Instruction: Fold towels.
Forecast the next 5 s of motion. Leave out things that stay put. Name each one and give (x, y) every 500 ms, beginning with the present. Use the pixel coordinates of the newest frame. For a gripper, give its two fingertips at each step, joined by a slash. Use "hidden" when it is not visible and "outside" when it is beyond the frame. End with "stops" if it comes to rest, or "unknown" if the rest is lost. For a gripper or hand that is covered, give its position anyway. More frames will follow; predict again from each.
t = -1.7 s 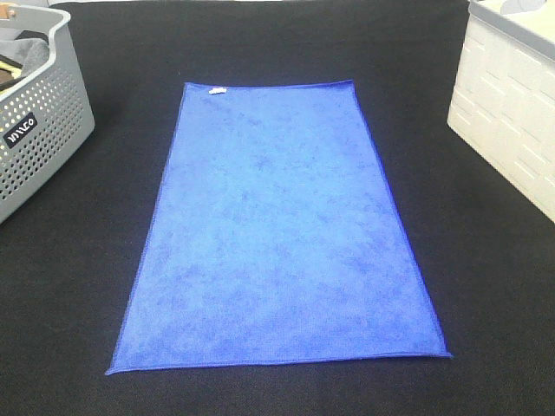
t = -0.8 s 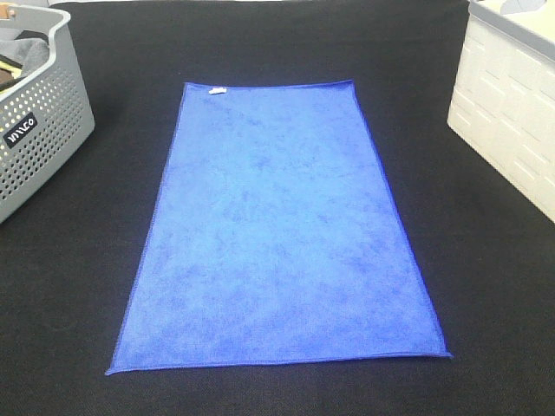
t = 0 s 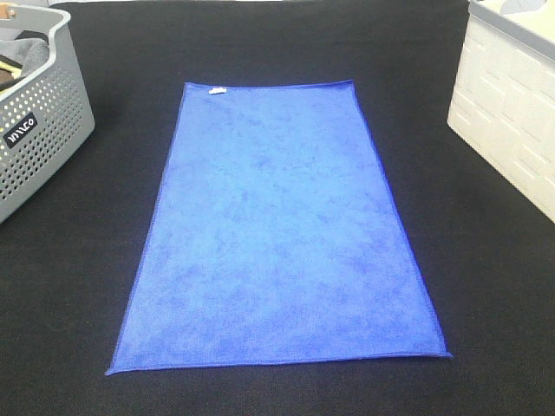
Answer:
left gripper: outside outside outside outside outside outside (22, 263)/(0, 293) (49, 274)/(9, 304) (96, 295)/(34, 322) (128, 313)/(69, 339) (152, 309)/(106, 334)
right gripper: outside outside outside outside outside outside (523, 265)/(553, 290) (490, 269)/(545, 295) (438, 281)/(519, 306) (406, 297)/(477, 322) (378, 305)/(435, 326)

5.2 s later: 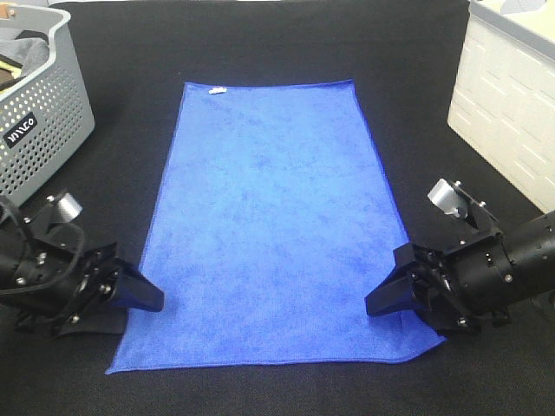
blue towel: (274, 225) (276, 225) (277, 226) (271, 256) (266, 269) (271, 208) (271, 187) (271, 167) (271, 155) (271, 159) (271, 162)
left gripper: (162, 303)/(123, 328) (163, 319)/(158, 325) (160, 324)/(154, 331) (108, 359)/(102, 366) (90, 380)/(84, 389) (129, 228)/(124, 234) (151, 174)/(145, 179) (173, 119)/(167, 124) (186, 96)/(173, 102) (186, 121)/(156, 128) (186, 145)/(139, 154)
right gripper: (367, 308)/(418, 326) (391, 317)/(397, 323) (392, 309)/(398, 315) (423, 377)/(430, 385) (424, 377)/(431, 385) (402, 206)/(408, 212) (386, 168)/(392, 173) (369, 130)/(375, 134) (359, 112)/(372, 117) (358, 123)/(388, 133) (358, 135)/(404, 148)

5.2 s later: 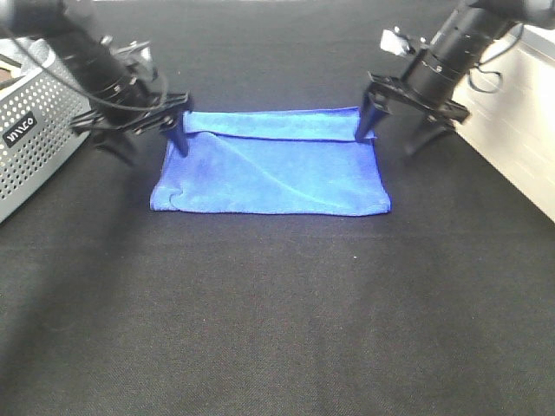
blue towel: (271, 163) (271, 163) (271, 163) (271, 165) (265, 168) (261, 171) (258, 173) stops
left gripper: (186, 155)/(133, 165) (188, 173)/(142, 183) (190, 192)/(151, 202) (173, 205)/(165, 207) (158, 200)/(152, 201) (154, 180)/(148, 181) (150, 160)/(144, 161) (155, 160)/(134, 163) (164, 168)/(122, 173) (167, 174)/(129, 179) (165, 179)/(149, 181)
right gripper: (357, 140)/(410, 154) (352, 163)/(400, 177) (348, 187)/(391, 199) (360, 194)/(368, 194) (366, 188)/(373, 189) (367, 175)/(374, 175) (369, 161)/(376, 161) (361, 161)/(383, 167) (349, 167)/(391, 180) (344, 170)/(395, 184) (344, 170)/(395, 184)

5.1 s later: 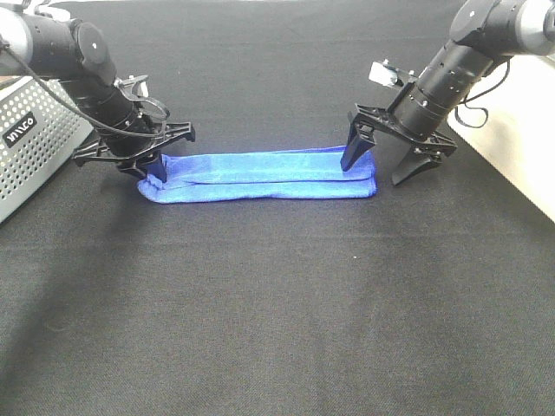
blue towel: (258, 176) (256, 170) (253, 164) (273, 161) (284, 163) (292, 165) (292, 165) (293, 167) stops
left gripper: (165, 180)/(154, 181) (175, 146)/(165, 148) (186, 112)/(176, 115) (262, 112)/(252, 116) (297, 102)/(264, 119) (305, 85)/(253, 113) (233, 54)/(189, 87) (232, 56)/(187, 88) (232, 60)/(186, 90) (219, 59)/(169, 81) (163, 14)/(98, 22)
right gripper: (344, 170)/(395, 184) (344, 157)/(395, 174) (344, 145)/(395, 164) (353, 129)/(407, 145) (363, 130)/(419, 144) (354, 118)/(408, 137) (276, 72)/(314, 114) (281, 121)/(317, 155) (314, 134)/(354, 164) (340, 97)/(389, 125) (384, 21)/(447, 48)

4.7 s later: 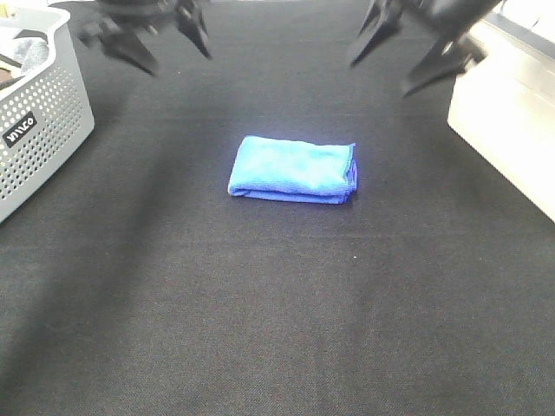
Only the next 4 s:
left gripper: (210, 57)/(156, 74) (151, 3)/(83, 9) outside outside outside outside outside outside outside
right gripper: (351, 65)/(404, 94) (422, 7)/(479, 37) (499, 0)/(536, 38) outside outside outside outside outside outside

